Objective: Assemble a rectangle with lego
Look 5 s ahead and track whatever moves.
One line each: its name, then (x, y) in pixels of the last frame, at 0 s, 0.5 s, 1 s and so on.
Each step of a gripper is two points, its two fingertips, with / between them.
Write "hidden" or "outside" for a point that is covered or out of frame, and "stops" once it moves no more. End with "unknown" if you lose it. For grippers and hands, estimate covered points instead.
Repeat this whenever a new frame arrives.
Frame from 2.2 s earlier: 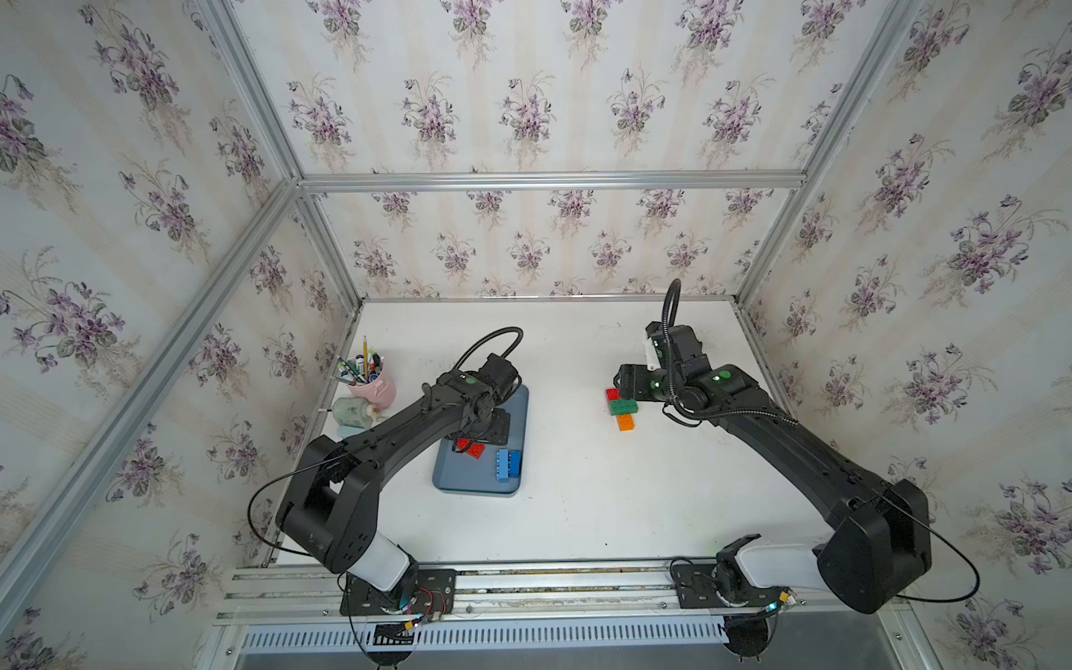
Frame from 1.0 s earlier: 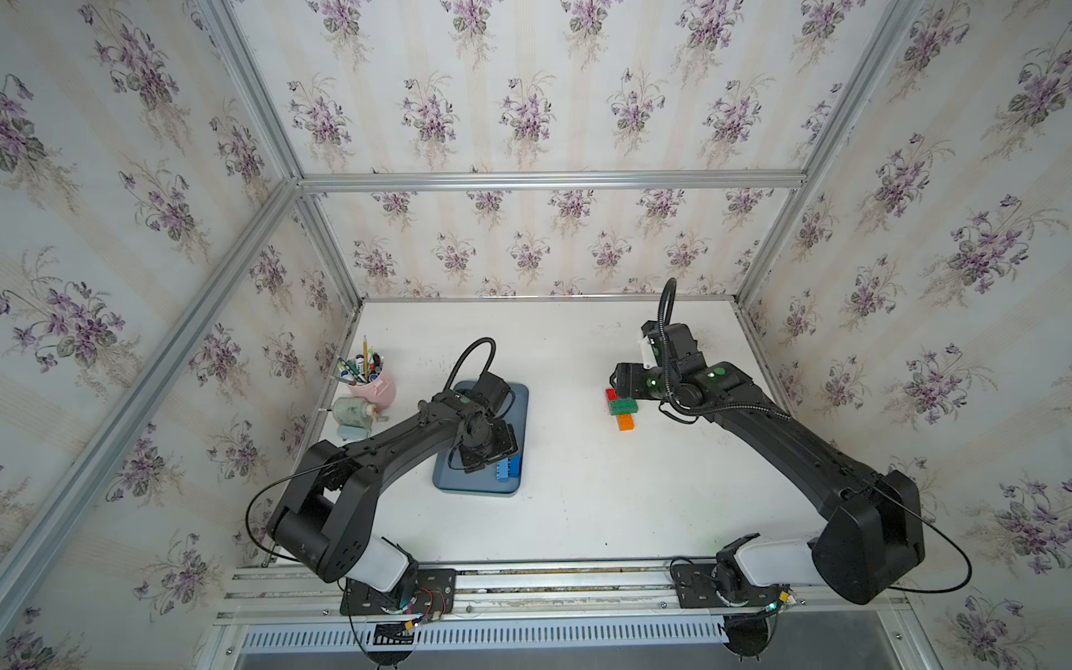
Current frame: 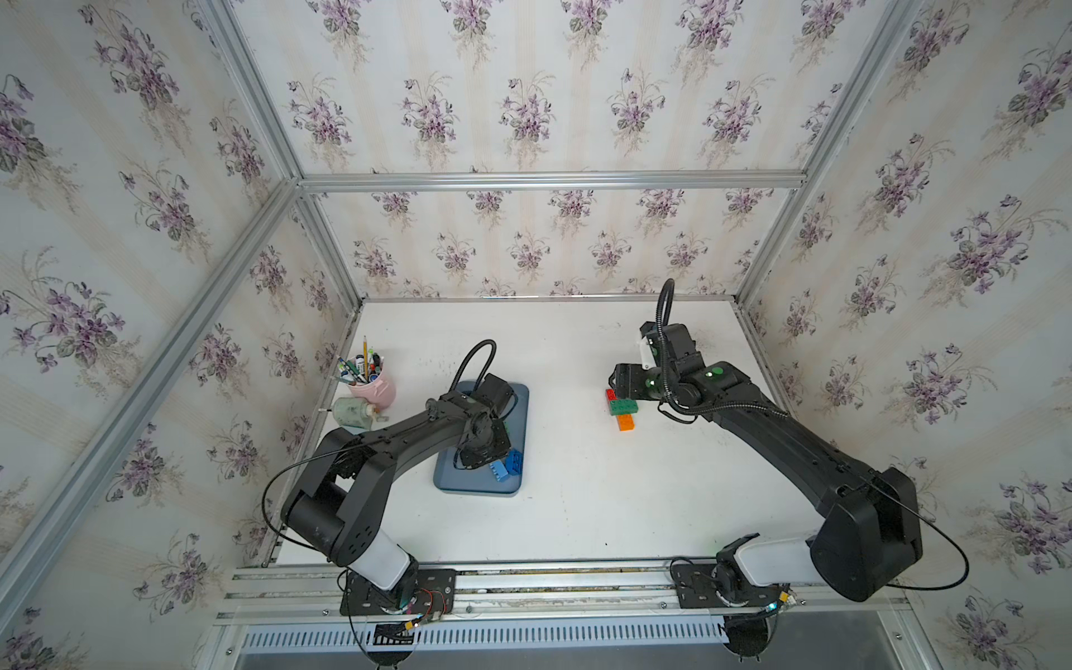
light blue lego brick: (498, 467) (494, 467) hidden hidden hidden hidden hidden hidden (541, 437) (541, 437) hidden
robot's left gripper: (486, 461)/(500, 455) (488, 454)/(498, 451) (535, 422)/(545, 427) (575, 427)/(583, 434) (581, 430)/(590, 437) (573, 431)/(580, 437) (542, 421)/(548, 426) (540, 422)/(556, 434) (517, 397)/(558, 410) (462, 405)/(507, 408) (442, 430)/(486, 428)
robot's right gripper: (611, 381)/(643, 382) (611, 381)/(644, 382) (682, 362)/(716, 379) (710, 367)/(742, 391) (709, 368)/(741, 392) (708, 368)/(740, 391) (706, 369)/(738, 393) (706, 369)/(737, 393) (677, 366)/(711, 382) (556, 410)/(587, 392) (532, 458)/(552, 427)

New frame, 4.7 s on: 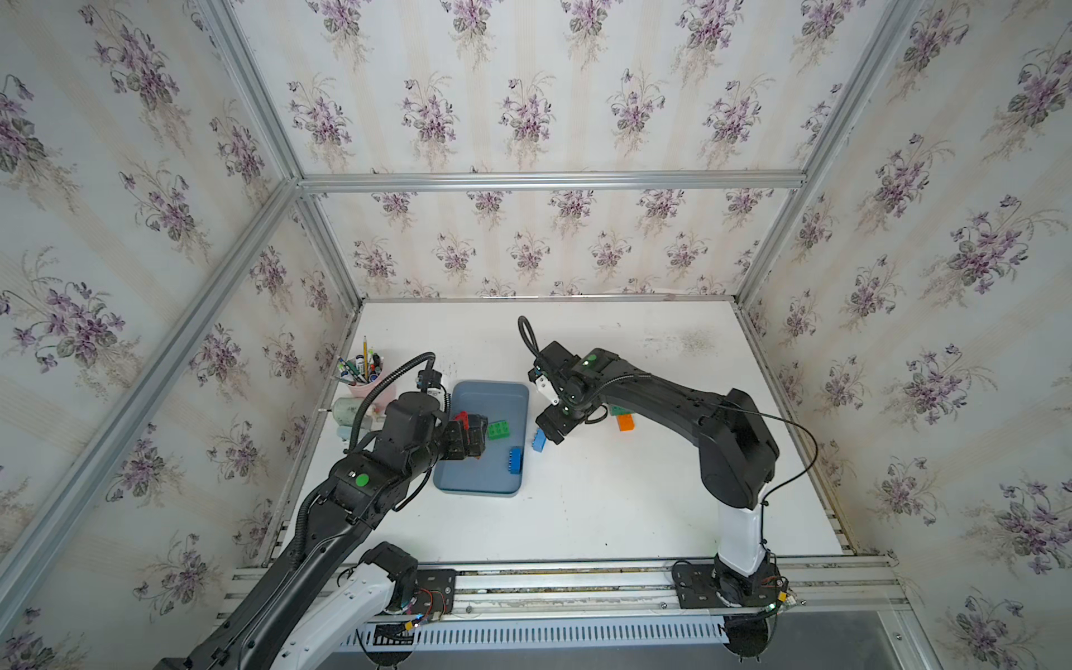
robot's left gripper: (443, 421)/(487, 420) (441, 431)/(486, 429) (440, 430)/(484, 427) (439, 430)/(483, 427) (438, 431)/(482, 427) (437, 428)/(482, 424) (439, 430)/(483, 424) (439, 431)/(483, 423) (437, 427)/(482, 419) (469, 413)/(509, 422) (513, 418)/(545, 451)
robot's right gripper: (548, 437)/(575, 413) (531, 457)/(549, 424) (531, 449)/(546, 415) (525, 452)/(543, 420) (525, 443)/(541, 421) (536, 424)/(555, 406) (551, 421)/(577, 415) (547, 422)/(573, 420) (541, 423)/(575, 422) (541, 406)/(577, 403) (544, 431)/(578, 430)

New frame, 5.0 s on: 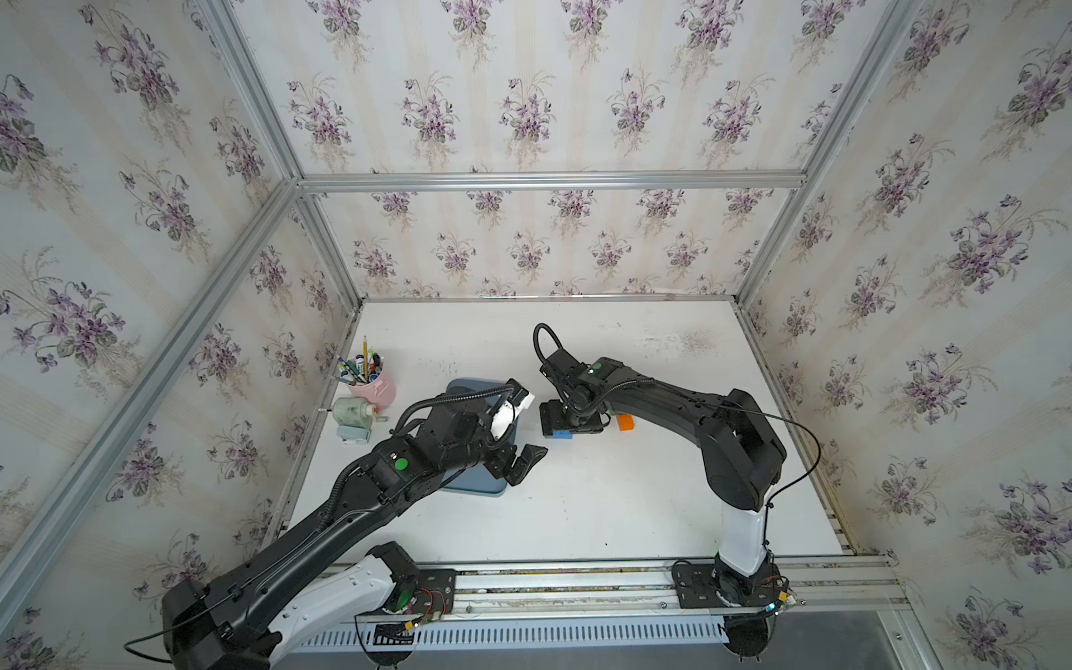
light blue lego brick: (559, 432) (559, 432) (561, 432) (571, 431) (614, 428) (631, 424) (627, 421) stops
robot's right gripper: (544, 431)/(578, 430) (544, 431)/(579, 430) (548, 430)/(577, 428) (554, 429)/(578, 428) (614, 428)/(639, 425) (619, 425)/(643, 420) (615, 418)/(638, 414) stops

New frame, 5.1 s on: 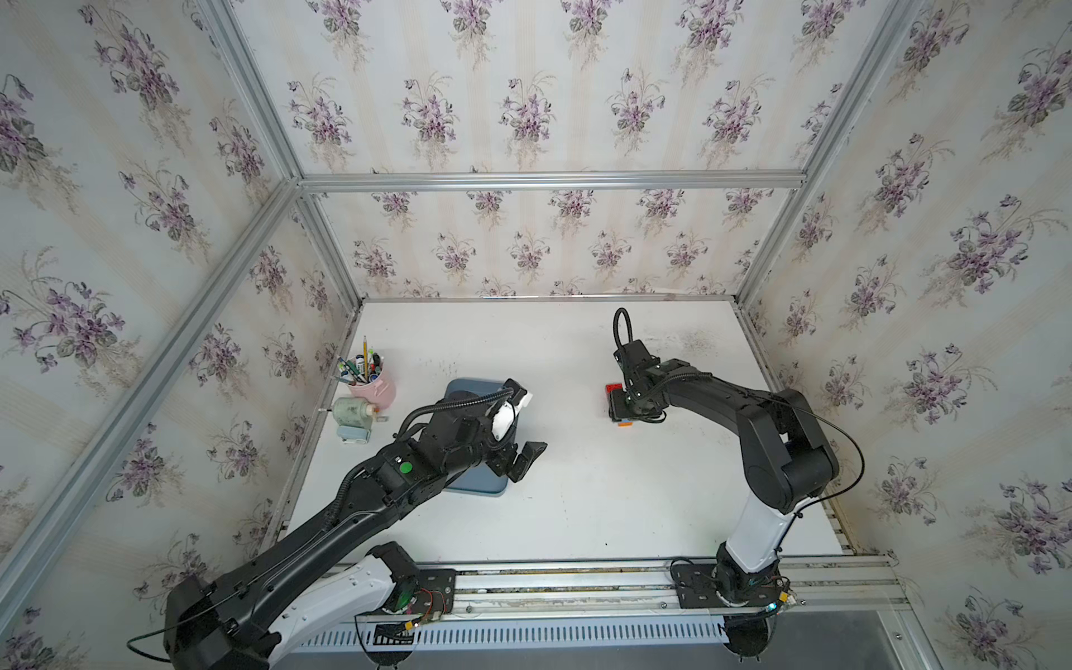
robot's left gripper: (512, 415)/(545, 446) (512, 415)/(545, 446) (511, 414)/(545, 446) (509, 415)/(544, 445) (509, 416)/(543, 446) (494, 406)/(534, 430) (455, 428)/(495, 419) (471, 431)/(504, 423) (483, 430)/(504, 425) (494, 415)/(513, 414) (554, 415)/(570, 428)
robot's right gripper: (614, 414)/(637, 413) (612, 414)/(643, 411) (620, 389)/(637, 389) (625, 406)/(628, 406) (623, 406)/(626, 406) (616, 385)/(636, 387) (605, 387)/(627, 388) (604, 399)/(626, 400) (602, 396)/(623, 397) (607, 388)/(630, 390) (663, 380)/(687, 390)

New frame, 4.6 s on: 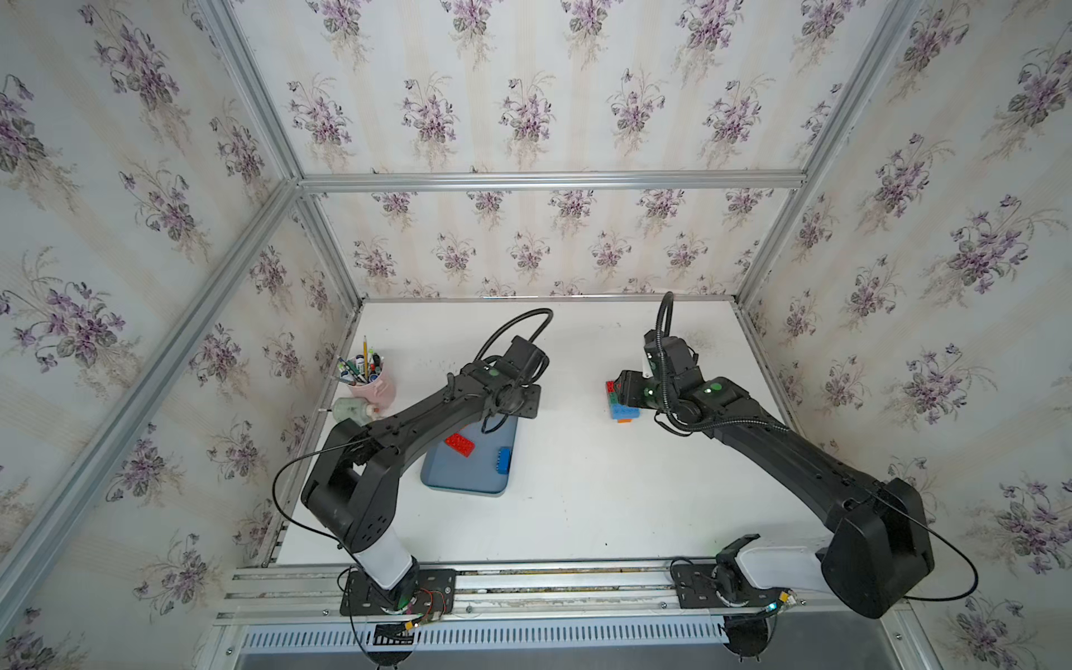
long red lego brick: (459, 444) (459, 444) (459, 444) (459, 444) (459, 444) (459, 444) (459, 444) (459, 444) (464, 473) stops
robot's left gripper: (512, 401)/(532, 405) (552, 414)/(569, 426) (492, 411)/(512, 412) (483, 422)/(508, 421) (451, 426)/(488, 426) (443, 440)/(480, 442) (446, 436)/(481, 442) (447, 437)/(479, 443) (452, 443)/(475, 447) (444, 441)/(479, 442) (444, 475)/(485, 473)
robot's right gripper: (615, 385)/(639, 388) (664, 381)/(688, 392) (658, 387)/(681, 398) stops

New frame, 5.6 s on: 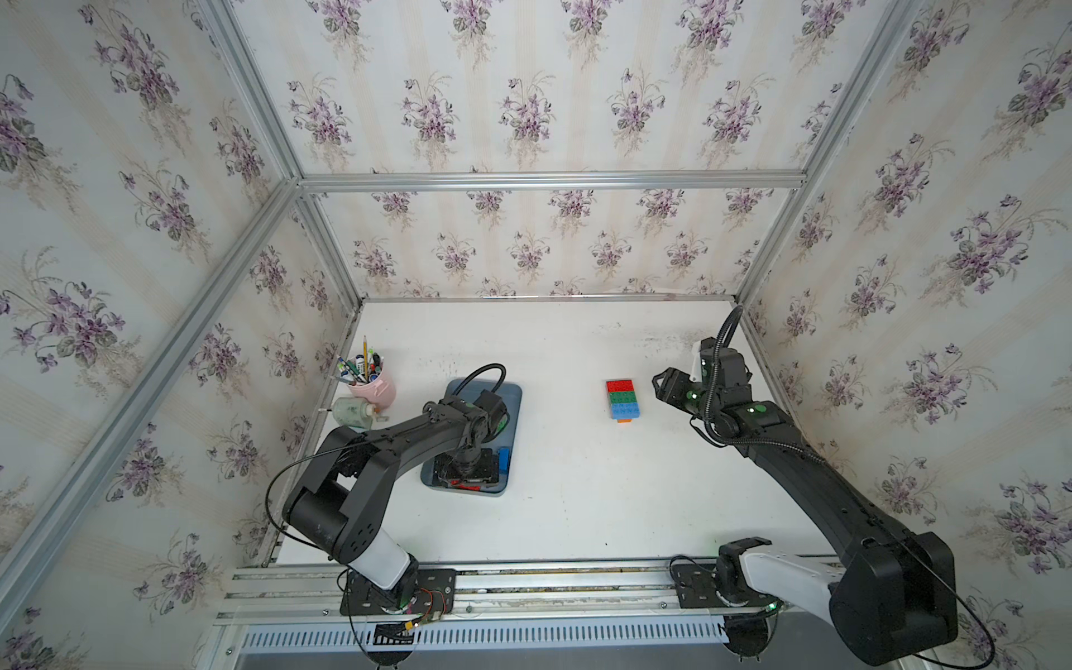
long red lego brick: (466, 481) (472, 481) hidden hidden hidden (568, 462) stops
robot's left gripper: (448, 486)/(486, 486) (457, 488)/(484, 488) (493, 427)/(521, 437) (553, 442)/(565, 467) (561, 446)/(568, 480) (533, 381)/(567, 418) (479, 447)/(511, 431) (481, 476)/(496, 442) (481, 477)/(495, 444) (493, 478)/(506, 446) (501, 475)/(511, 453)
robot's right gripper: (654, 380)/(676, 390) (656, 377)/(679, 388) (672, 367)/(696, 380) (729, 382)/(753, 402) (726, 384)/(756, 409) (697, 365)/(726, 382) (623, 378)/(654, 384) (623, 390)/(655, 394) (618, 392)/(649, 395) stops

